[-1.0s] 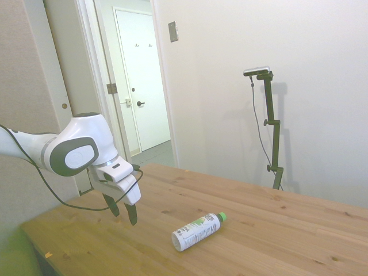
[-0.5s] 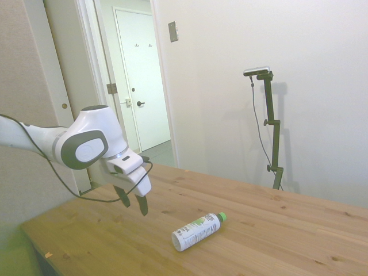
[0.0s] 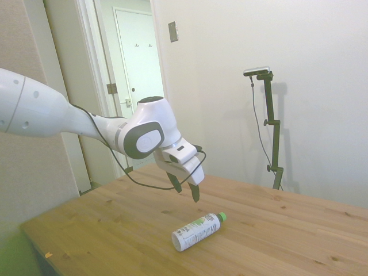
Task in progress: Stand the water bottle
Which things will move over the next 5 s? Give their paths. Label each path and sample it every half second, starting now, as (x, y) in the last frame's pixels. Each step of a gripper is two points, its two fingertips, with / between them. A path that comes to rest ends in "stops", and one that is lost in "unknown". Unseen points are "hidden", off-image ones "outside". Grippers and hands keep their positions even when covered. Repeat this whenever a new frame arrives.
white bottle with green cap: (198, 231) (198, 231) (198, 231) (198, 231) (196, 231) (192, 228) (189, 225) (196, 194) (189, 200) (190, 204) (189, 205)
gripper: (197, 199)/(182, 190) (221, 209)/(206, 199) (226, 222)/(212, 210) (227, 225)/(213, 213) (223, 222)/(212, 212) (219, 217)/(214, 213) (215, 207)/(211, 203) (200, 169)/(196, 167) (190, 175)/(186, 173) (191, 179)/(187, 178) (192, 181)/(188, 178)

